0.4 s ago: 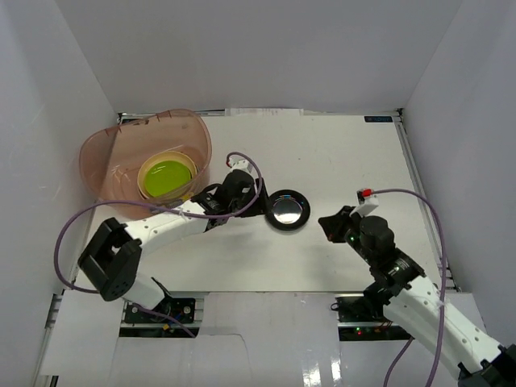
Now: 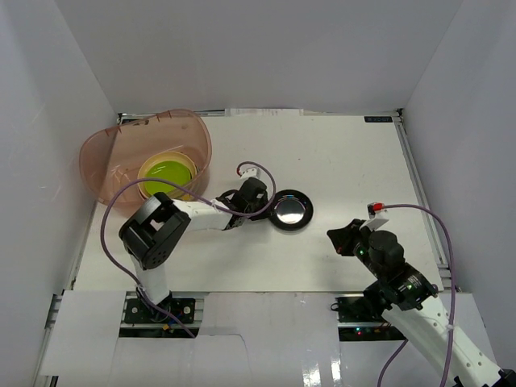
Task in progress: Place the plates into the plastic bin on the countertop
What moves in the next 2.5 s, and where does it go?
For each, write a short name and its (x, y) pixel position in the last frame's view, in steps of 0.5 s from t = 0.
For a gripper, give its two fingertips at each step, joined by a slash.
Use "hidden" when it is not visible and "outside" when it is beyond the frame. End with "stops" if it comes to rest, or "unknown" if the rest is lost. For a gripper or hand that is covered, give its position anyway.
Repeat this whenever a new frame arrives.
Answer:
black plate: (290, 210) (230, 160) (176, 134) (169, 170) (170, 179) (170, 179)
robot's left gripper: (267, 211)/(272, 210) (270, 184)/(270, 184) (150, 141)/(150, 141) (141, 185)/(158, 169) (154, 155)/(173, 146) (196, 201)/(211, 210)
robot's right gripper: (328, 231)/(328, 231) (328, 231)/(328, 231) (319, 232)/(319, 232) (315, 232)/(315, 232) (312, 212)/(319, 212) (340, 194)/(362, 194)

